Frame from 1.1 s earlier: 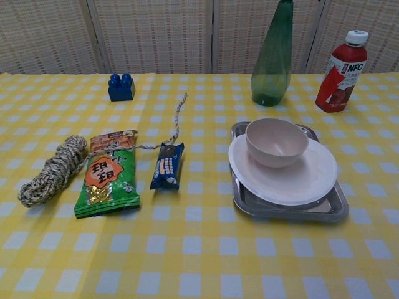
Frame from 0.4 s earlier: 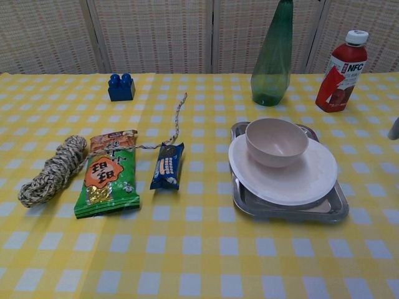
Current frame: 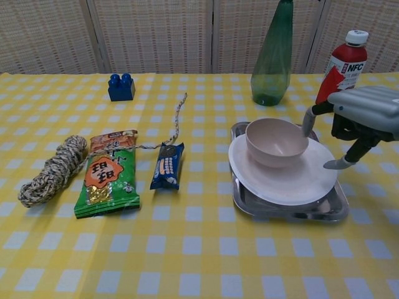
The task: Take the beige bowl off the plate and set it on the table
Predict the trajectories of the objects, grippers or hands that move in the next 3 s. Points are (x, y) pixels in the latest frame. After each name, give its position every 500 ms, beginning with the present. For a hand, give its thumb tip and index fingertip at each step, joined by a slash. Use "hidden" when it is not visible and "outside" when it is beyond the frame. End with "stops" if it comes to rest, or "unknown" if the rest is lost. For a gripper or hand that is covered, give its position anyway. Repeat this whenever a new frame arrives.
beige bowl: (276, 143) (275, 143) (267, 138) (213, 142) (185, 193) (198, 220) (209, 221)
silver robot hand: (325, 166)/(305, 135) (299, 174)/(291, 153) (284, 145)/(279, 131) (237, 152)/(230, 136) (216, 205)/(204, 184) (267, 213)/(250, 183) (366, 169)/(347, 134)

